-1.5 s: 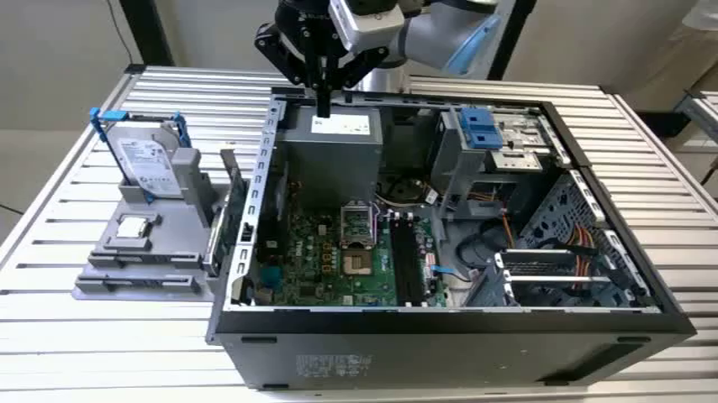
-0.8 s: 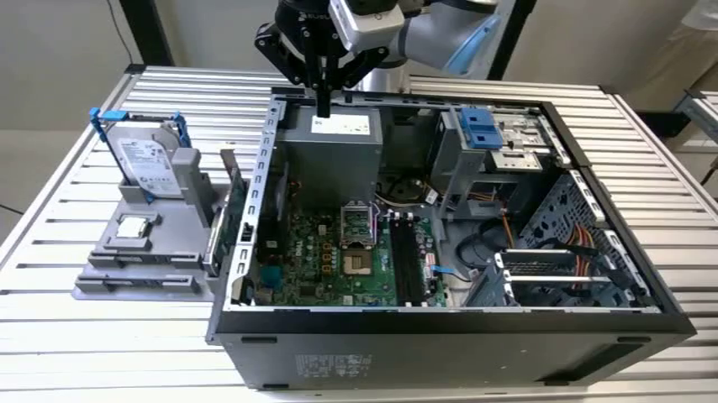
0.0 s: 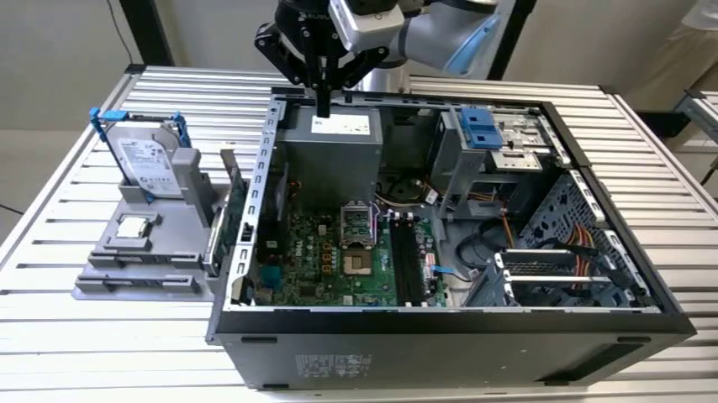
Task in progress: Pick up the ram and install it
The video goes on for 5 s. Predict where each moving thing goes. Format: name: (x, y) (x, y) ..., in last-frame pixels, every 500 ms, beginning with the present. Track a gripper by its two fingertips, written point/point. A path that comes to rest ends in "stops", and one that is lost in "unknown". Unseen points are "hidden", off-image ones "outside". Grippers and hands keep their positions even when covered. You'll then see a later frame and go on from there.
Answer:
gripper: (326, 114)/(326, 114) (324, 113)/(324, 113) (321, 113)/(321, 113) (318, 113)/(318, 113) (315, 113)/(315, 113) (310, 113)/(310, 113) (304, 114)/(304, 114) (298, 114)/(298, 114) (292, 113)/(292, 113) (284, 113)/(284, 113) (276, 113)/(276, 113)

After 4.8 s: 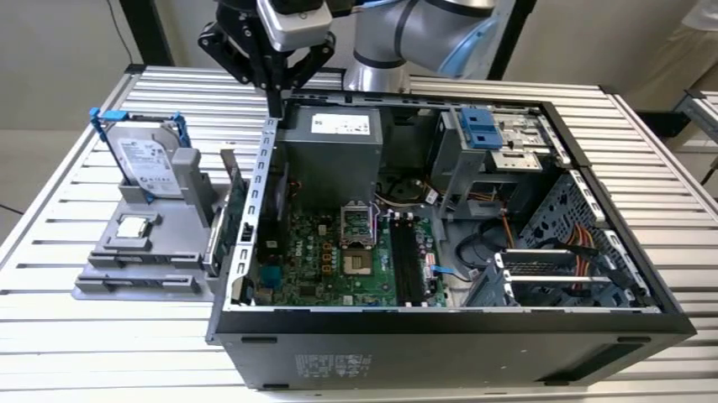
gripper: (279, 113)/(279, 113) (270, 113)/(270, 113) (263, 113)/(263, 113) (255, 113)/(255, 113) (246, 113)/(246, 113) (238, 113)/(238, 113) (232, 113)/(232, 113) (226, 113)/(226, 113) (220, 113)/(220, 113) (213, 113)/(213, 113) (207, 114)/(207, 114)

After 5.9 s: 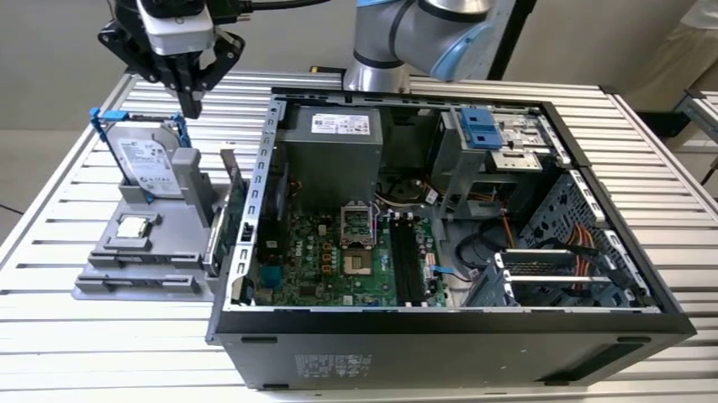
gripper: (194, 114)/(194, 114) (187, 114)/(187, 114) (179, 113)/(179, 113) (170, 113)/(170, 113) (162, 113)/(162, 113) (155, 113)/(155, 113) (149, 113)/(149, 113) (143, 113)/(143, 113) (139, 113)/(139, 113) (134, 113)/(134, 113) (130, 113)/(130, 113)

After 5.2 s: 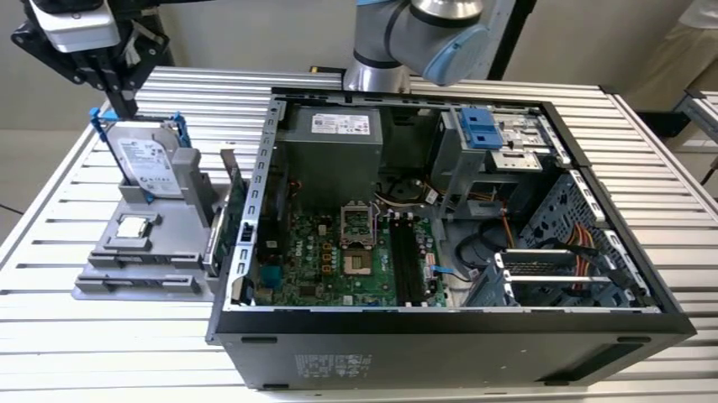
gripper: (129, 113)/(129, 113) (126, 114)/(126, 114) (125, 114)/(125, 114) (124, 114)/(124, 114) (125, 116)/(125, 116) (123, 118)/(123, 118) (122, 120)/(122, 120) (121, 123)/(121, 123) (120, 126)/(120, 126) (119, 129)/(119, 129) (118, 131)/(118, 131)

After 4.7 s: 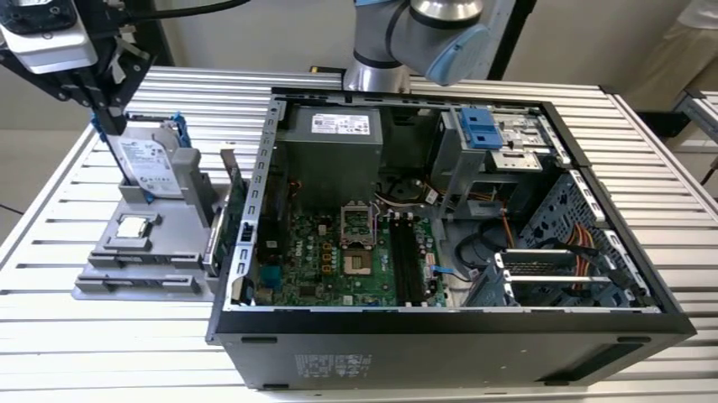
gripper: (118, 130)/(118, 130) (117, 133)/(117, 133) (116, 135)/(116, 135) (115, 138)/(115, 138) (114, 142)/(114, 142) (112, 145)/(112, 145) (110, 149)/(110, 149) (109, 153)/(109, 153) (107, 157)/(107, 157) (105, 161)/(105, 161) (103, 166)/(103, 166)

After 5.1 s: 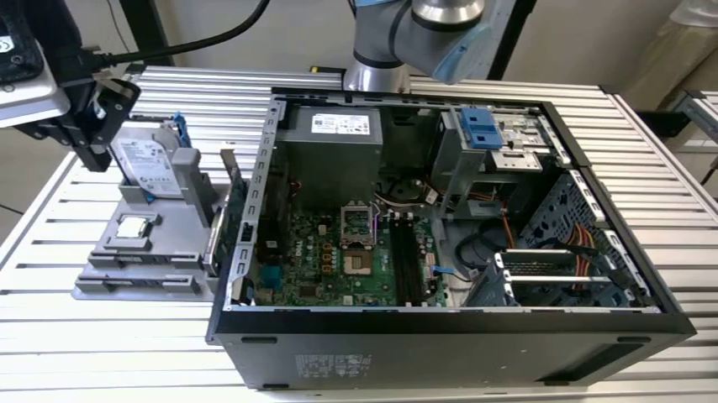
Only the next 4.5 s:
gripper: (103, 166)/(103, 166) (101, 171)/(101, 171) (96, 175)/(96, 175) (92, 179)/(92, 179) stops

